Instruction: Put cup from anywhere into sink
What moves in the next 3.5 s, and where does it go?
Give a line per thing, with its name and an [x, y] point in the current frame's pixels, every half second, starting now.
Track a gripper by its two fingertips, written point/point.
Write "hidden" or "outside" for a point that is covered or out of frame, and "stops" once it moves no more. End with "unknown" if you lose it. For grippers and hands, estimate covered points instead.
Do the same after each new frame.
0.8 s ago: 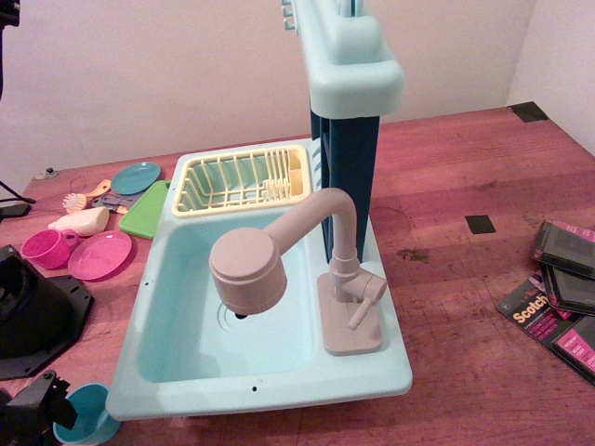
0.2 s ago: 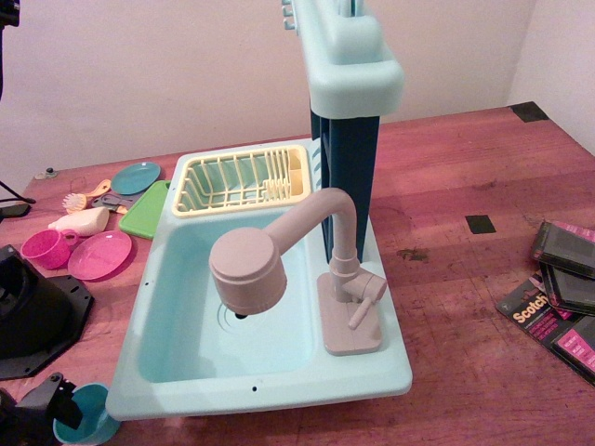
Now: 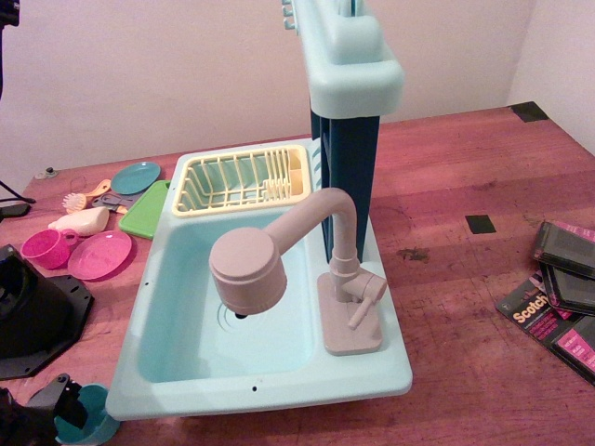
blue plastic cup: [87, 415] [81, 420] [78, 412] [103, 367] [127, 322] [152, 294] [164, 313] [187, 336]
black robot gripper: [83, 425]/[59, 444] [73, 429]/[60, 442] [64, 423]/[57, 430] [89, 378]/[82, 385] [113, 333]/[107, 341] [139, 305]/[132, 312] [152, 325]/[146, 333] [182, 348]/[166, 365]

